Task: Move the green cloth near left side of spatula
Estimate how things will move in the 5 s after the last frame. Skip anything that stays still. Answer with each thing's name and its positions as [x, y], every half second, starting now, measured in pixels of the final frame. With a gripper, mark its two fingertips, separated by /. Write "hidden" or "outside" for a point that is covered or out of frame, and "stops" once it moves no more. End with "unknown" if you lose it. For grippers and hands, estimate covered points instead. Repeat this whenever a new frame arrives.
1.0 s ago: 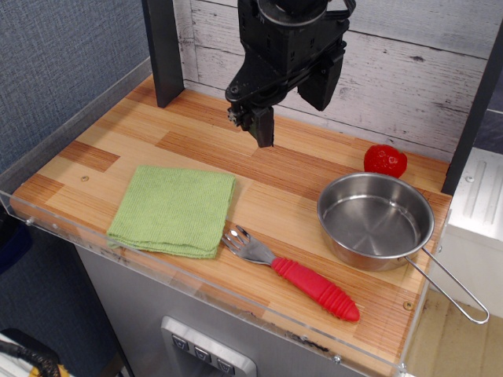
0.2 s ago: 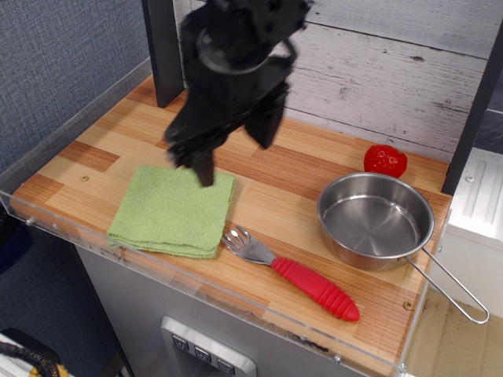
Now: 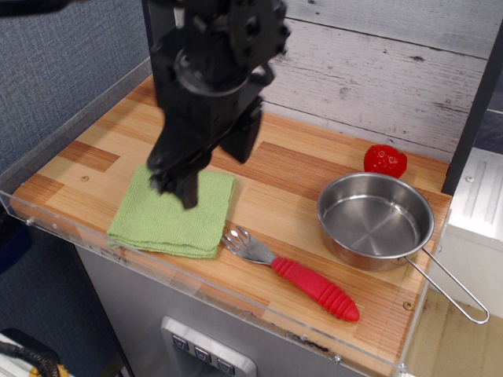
green cloth: [174, 210] [174, 210] [174, 210] [174, 210] [174, 210] [176, 206] [186, 185] [200, 152] [207, 121] [208, 120] [220, 125]
black robot gripper: [189, 207]/[242, 161] [146, 208]/[192, 164] [141, 209]/[180, 169] [156, 222]/[192, 185] [165, 234]/[200, 198] [167, 229]/[201, 194] [178, 205]/[208, 172] [192, 169]/[221, 139] [202, 136]/[228, 108] [203, 133]/[228, 107] [216, 140]/[240, 111]

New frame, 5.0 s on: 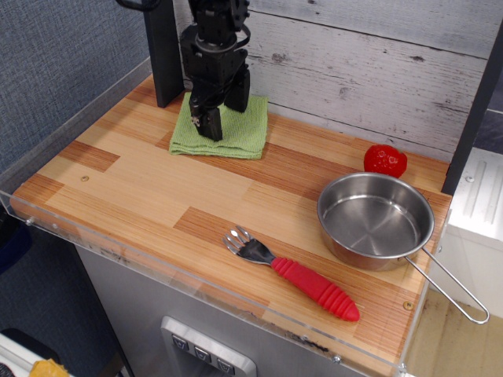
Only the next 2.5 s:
black robot gripper: [216, 140]/[240, 111] [214, 107]/[240, 76] [211, 76]/[239, 42] [185, 58]/[217, 21] stops

